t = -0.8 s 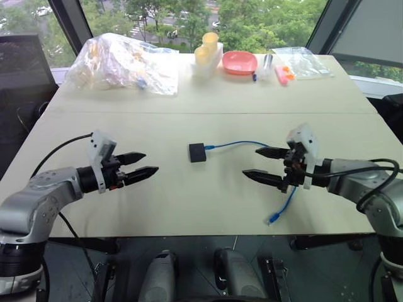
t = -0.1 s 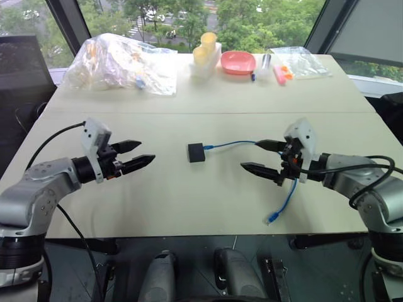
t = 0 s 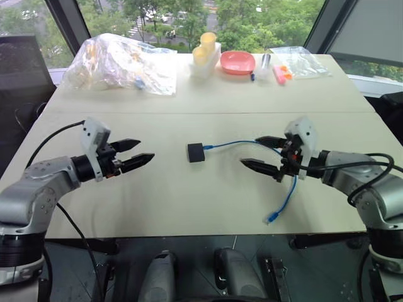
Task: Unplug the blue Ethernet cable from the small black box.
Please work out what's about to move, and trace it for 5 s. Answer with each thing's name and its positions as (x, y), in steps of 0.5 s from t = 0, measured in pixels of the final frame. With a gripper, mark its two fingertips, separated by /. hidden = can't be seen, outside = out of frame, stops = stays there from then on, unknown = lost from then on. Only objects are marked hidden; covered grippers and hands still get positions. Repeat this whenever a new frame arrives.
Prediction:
small black box: (196, 152) (196, 152) (194, 153) (190, 153) (185, 155) (185, 117) (189, 86) (194, 81) (188, 84) (181, 88) (183, 80)
blue Ethernet cable: (271, 165) (271, 165) (269, 164) (265, 162) (259, 162) (252, 135) (251, 115) (256, 113) (252, 114) (250, 115) (281, 116)
left gripper: (141, 141)/(155, 154) (135, 128)/(148, 142) (137, 129)/(150, 143) (138, 128)/(152, 142) (136, 136)/(152, 149) (143, 117)/(155, 128) (158, 95)/(168, 102) (179, 87)/(188, 93) (185, 83)/(193, 90) (179, 87)/(186, 93) (180, 80)/(188, 85)
right gripper: (254, 140)/(240, 160) (249, 124)/(234, 145) (226, 125)/(218, 150) (203, 127)/(203, 154) (196, 141)/(195, 151) (196, 107)/(196, 112) (201, 78)/(201, 82) (205, 74)/(205, 79) (201, 77)/(201, 82) (228, 68)/(213, 89) (237, 56)/(224, 73)

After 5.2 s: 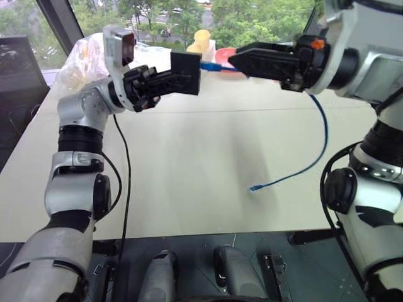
small black box: (186, 73) (196, 76) (195, 76) (194, 75) (193, 75) (193, 75) (182, 69) (175, 76) (192, 107) (198, 128) (201, 141)
blue Ethernet cable: (302, 116) (290, 116) (285, 115) (275, 114) (271, 113) (269, 113) (275, 120) (288, 138) (286, 148) (286, 145) (285, 143)
left gripper: (183, 74)/(191, 80) (192, 75)/(201, 84) (191, 75)/(200, 84) (189, 75)/(198, 83) (189, 74)/(198, 83) (189, 74)/(198, 82) (179, 69)/(188, 76) (175, 75)/(182, 81) (191, 104)/(198, 109) (195, 120)/(206, 126) (195, 125)/(210, 138)
right gripper: (236, 50)/(227, 60) (219, 67)/(207, 77) (221, 69)/(207, 79) (220, 71)/(210, 77) (213, 69)/(208, 73) (211, 69)/(207, 71) (222, 74)/(220, 76) (249, 104)/(247, 107) (262, 131)/(256, 133) (263, 114)/(245, 118) (262, 105)/(237, 111)

